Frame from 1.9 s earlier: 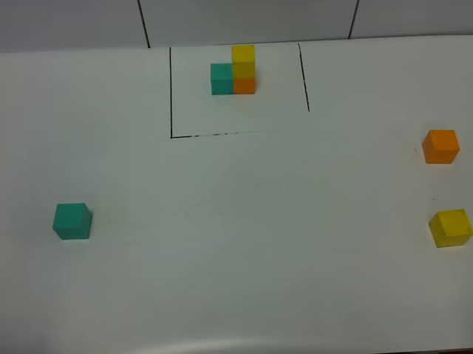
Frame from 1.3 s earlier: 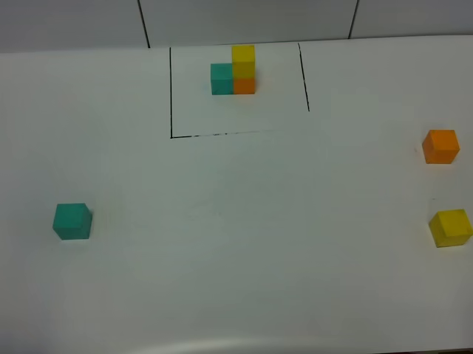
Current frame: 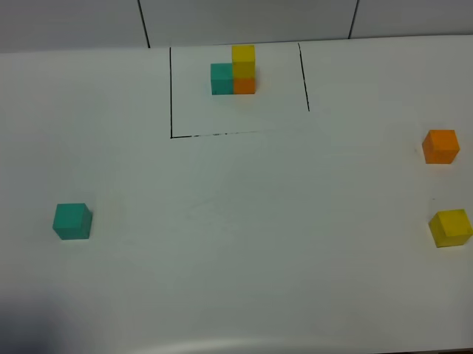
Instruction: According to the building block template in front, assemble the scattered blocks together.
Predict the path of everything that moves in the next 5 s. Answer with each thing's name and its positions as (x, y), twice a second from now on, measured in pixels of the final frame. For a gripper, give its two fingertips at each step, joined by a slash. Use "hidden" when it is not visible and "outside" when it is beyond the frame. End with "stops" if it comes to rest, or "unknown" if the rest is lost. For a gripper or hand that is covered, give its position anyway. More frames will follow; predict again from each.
teal cube: (72, 221) (72, 221) (72, 221) (72, 221) (71, 222) (69, 223) (79, 219) (162, 185) (224, 167) (238, 172) (246, 179)
left gripper: outside (27, 202)/(5, 223) (84, 198)/(7, 201) (89, 221)/(16, 221) (86, 225)/(28, 222) (82, 229)/(41, 223) (89, 228)/(64, 214) (168, 194)/(154, 179) (224, 182)/(223, 160) (236, 188)/(238, 165) (243, 196)/(246, 171)

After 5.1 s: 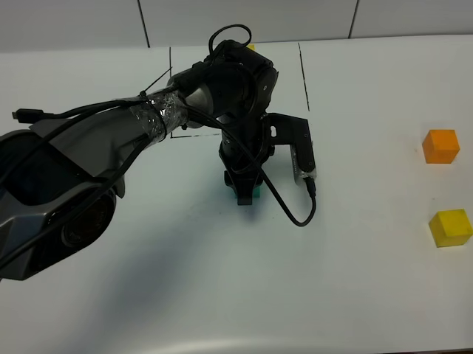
left gripper: (245, 197)/(247, 173) (242, 200)/(245, 169) (253, 180)/(246, 156) (186, 103)/(200, 88) (78, 102)/(83, 85) (21, 170)/(26, 155) outside outside outside outside outside

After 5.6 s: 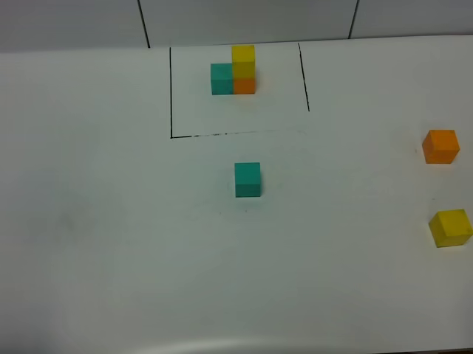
orange cube: (441, 147) (441, 147) (441, 147) (441, 147) (441, 147) (441, 147) (441, 147) (442, 144) (405, 156) (342, 173) (311, 175)
right gripper: outside outside outside (453, 149)/(472, 148) (425, 137)/(472, 134) (412, 146)/(472, 142) (411, 155)/(472, 151) (422, 154)/(467, 149) (397, 168)/(416, 154) (344, 189)/(346, 167) (318, 193)/(314, 168)

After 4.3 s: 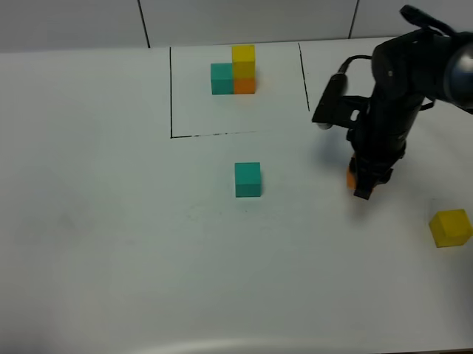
orange cube: (361, 173) (319, 173) (300, 176) (282, 179) (274, 180) stops
right gripper: (359, 188)/(365, 167) (325, 191)/(322, 167) (308, 195)/(304, 170) (290, 199)/(285, 172) (284, 201)/(279, 174) (285, 201)/(279, 174) (284, 201)/(279, 174) (319, 208)/(327, 184) (377, 219)/(408, 200) (425, 228)/(471, 214) (431, 235)/(464, 221)

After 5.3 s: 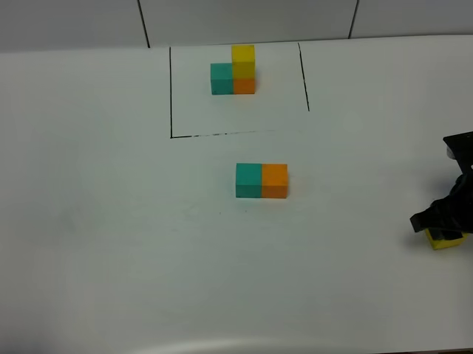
yellow cube: (446, 230) (362, 181) (304, 162) (273, 165) (273, 166) (271, 169) (273, 167) stops
right gripper: (435, 238)/(460, 226) (364, 200)/(368, 177) (314, 181)/(308, 156) (285, 178)/(277, 156) (282, 178)/(277, 156) (279, 182)/(274, 160) (280, 180)/(276, 158) (282, 178)/(278, 156) (283, 178)/(279, 156) (281, 181)/(279, 155) (287, 171)/(285, 145)

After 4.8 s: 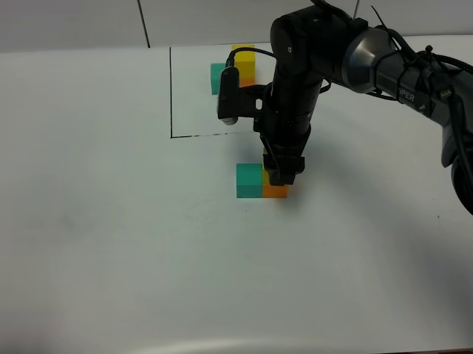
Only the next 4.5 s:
right gripper: (279, 184)/(279, 153) (299, 157)/(294, 136) (394, 151)/(378, 132) (439, 135)/(419, 115) outside outside outside outside outside outside

